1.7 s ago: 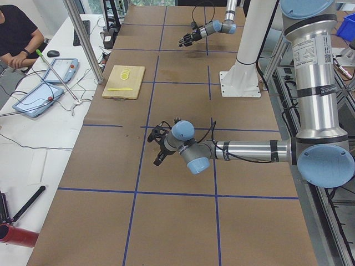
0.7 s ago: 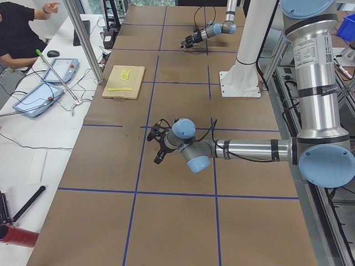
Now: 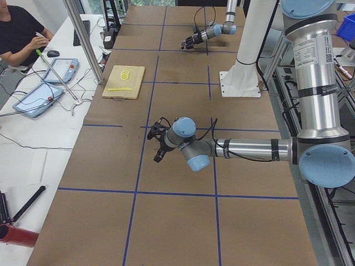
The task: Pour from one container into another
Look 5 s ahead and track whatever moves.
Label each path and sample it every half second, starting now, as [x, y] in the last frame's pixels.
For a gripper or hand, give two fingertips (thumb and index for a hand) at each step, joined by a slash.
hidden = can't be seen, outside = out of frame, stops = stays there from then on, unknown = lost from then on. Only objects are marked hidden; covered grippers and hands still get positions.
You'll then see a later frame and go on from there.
human hand (person's right) on the left: [44, 38]/[48, 40] [48, 45]/[53, 46] [52, 52]/[57, 52] [53, 55]/[58, 54] [53, 55]/[58, 54] [53, 55]/[58, 54] [53, 55]/[58, 54] [53, 55]/[58, 54] [53, 55]/[58, 54] [53, 55]/[59, 54] outside
robot's right gripper: [181, 49]/[181, 45] [181, 49]/[181, 45] [182, 49]/[181, 45] [182, 50]/[182, 45] [182, 50]/[182, 45] [183, 50]/[182, 44] [184, 51]/[183, 45] [188, 48]/[186, 42] [193, 46]/[192, 41] [193, 41]/[191, 37] [189, 32]/[186, 27]

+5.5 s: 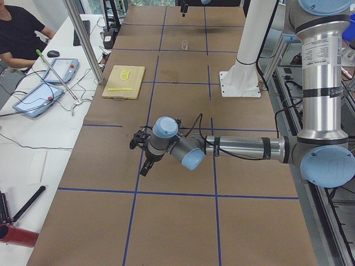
robot's left gripper: [144, 174]/[153, 159] [148, 173]/[155, 156] [160, 174]/[165, 156] [162, 173]/[167, 156] [156, 167]/[162, 150] [154, 170]/[161, 152] [152, 184]/[160, 166] [153, 190]/[160, 170] stops
robot's right gripper: [183, 17]/[181, 13] [180, 10]/[178, 7] [182, 4]/[180, 0] [184, 4]/outside [186, 5]/[184, 0] stops

